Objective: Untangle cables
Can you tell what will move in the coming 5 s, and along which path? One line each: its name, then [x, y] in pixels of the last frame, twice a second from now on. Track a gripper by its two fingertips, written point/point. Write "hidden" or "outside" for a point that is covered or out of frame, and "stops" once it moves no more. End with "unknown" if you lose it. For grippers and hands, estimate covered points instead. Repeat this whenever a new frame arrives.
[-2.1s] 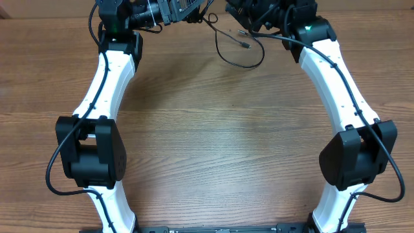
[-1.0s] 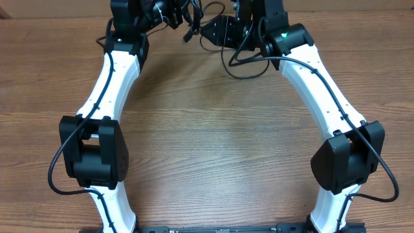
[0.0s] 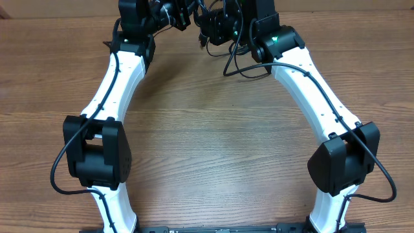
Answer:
tangled black cables: [219, 30] [230, 37] [230, 39] [230, 34] [229, 31] [224, 30] [223, 35] [219, 34] [210, 20] [217, 25] [224, 29]
robot's left gripper: outside [181, 5]/outside [200, 10]/[211, 11] [207, 13]/[214, 13] [202, 6]/[202, 6] [197, 9]/[197, 9] [203, 16]/[203, 16] [202, 14]/[202, 14] outside outside [204, 4]/[204, 4]
robot's right gripper: [202, 20]/[203, 20] [232, 8]/[232, 8] [223, 21]/[223, 21] [222, 10]/[222, 10] [228, 23]/[231, 24] [233, 18]/[245, 15] [221, 16]/[232, 8] [226, 35]/[226, 35] [232, 51]/[232, 51] [212, 31]/[221, 30] [207, 22]/[219, 19]

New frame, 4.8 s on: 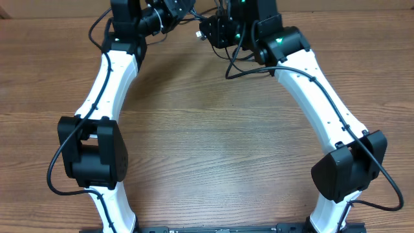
tangled black cables: [221, 27] [229, 31] [234, 35] [233, 40] [234, 38] [237, 39] [208, 37] [211, 34] [226, 31] [233, 33] [237, 44]
robot's left gripper: [194, 1]/[194, 1] [210, 9]/[211, 8] [219, 12]/[219, 12] [208, 16]/[208, 16] [212, 20]/[212, 20] [209, 22]/[209, 22] [190, 19]/[190, 19] [188, 8]/[188, 8] [205, 8]/[205, 8] [215, 11]/[216, 11] [209, 13]/[209, 13]
robot's right gripper: [203, 27]/[214, 25] [219, 28]/[229, 26] [233, 29]/[243, 27] [228, 37]/[228, 37] [224, 17]/[224, 17] [248, 5]/[248, 5] [282, 14]/[284, 15] [265, 21]/[276, 25] [221, 28]/[239, 30] [244, 33]/[257, 36] [242, 43]/[248, 44]

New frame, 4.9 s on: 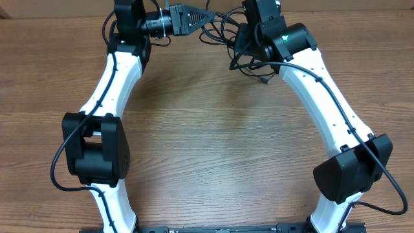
tangled black cables: [235, 40] [245, 58] [254, 76] [264, 95] [265, 95] [245, 77] [219, 51] [227, 49] [233, 53] [241, 64] [232, 76]
robot's left gripper: [210, 14]/[210, 14] outside [208, 37]/[217, 34] [225, 78]/[239, 64] [241, 108]/[255, 85] [231, 68]/[231, 68] [218, 20]/[218, 20] [218, 12]/[218, 12] outside outside [173, 35]/[191, 13]
robot's right gripper: [243, 42]/[253, 45] [279, 55]/[281, 56] [268, 56]/[277, 60] [289, 55]/[298, 60] [290, 55]/[299, 60] [288, 56]/[297, 60] [242, 51]/[251, 54] [226, 51]/[235, 54] [238, 65]/[246, 68] [268, 80]/[268, 80] [243, 54]/[243, 54]

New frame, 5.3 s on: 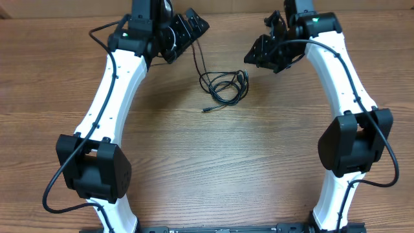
tangled black cables: [223, 83] [222, 72] [221, 71] [210, 44] [204, 31] [201, 26] stops
robot's left gripper: [186, 48]/[207, 27] [214, 83]/[234, 60] [223, 62]/[223, 62] [226, 18]/[226, 18] outside outside outside outside stops
robot's right gripper: [246, 62]/[256, 65] [263, 68]/[276, 71] [274, 69]/[286, 73] [265, 69]/[275, 73] [235, 55]/[244, 62] [211, 46]/[219, 51] [220, 34]/[229, 40] [218, 40]/[228, 46] [214, 33]/[226, 42] [208, 36]/[220, 45] [216, 31]/[228, 41]

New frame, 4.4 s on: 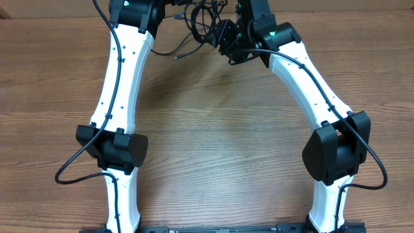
tangled black cables: [200, 25] [200, 25] [199, 25] [199, 25] [210, 36] [211, 35] [201, 22] [202, 22] [208, 21] [213, 21] [198, 14]
robot's left gripper: outside outside outside outside outside outside outside [192, 13]/outside [210, 6]/[210, 5] outside outside
robot's right gripper: [207, 39]/[220, 48] [216, 32]/[228, 41] [209, 36]/[220, 45] [203, 28]/[215, 35] [230, 49]/[232, 51] [229, 52]/[229, 52] [215, 19]/[215, 19] [220, 11]/[220, 11] [222, 13]/[222, 13] [222, 35]/[222, 35] [234, 46]/[234, 46]

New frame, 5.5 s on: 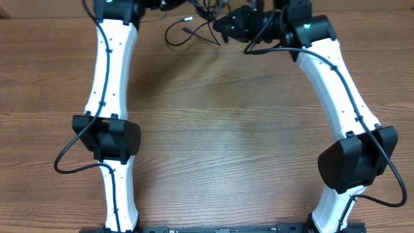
tangled black cables: [203, 16] [212, 13] [215, 18] [218, 21] [223, 25] [227, 27] [221, 25] [208, 19] [207, 22] [221, 30] [222, 36]
robot's left gripper: outside outside outside outside outside [225, 2]/[225, 2] outside outside outside outside outside
robot's right gripper: [215, 27]/[215, 27] [213, 18]/[222, 23] [257, 6]/[269, 6] [237, 5]/outside outside [235, 5]/[235, 5] [238, 24]/[238, 24] [277, 28]/[277, 28] [253, 22]/[261, 20] [242, 3]/outside [237, 0]/outside

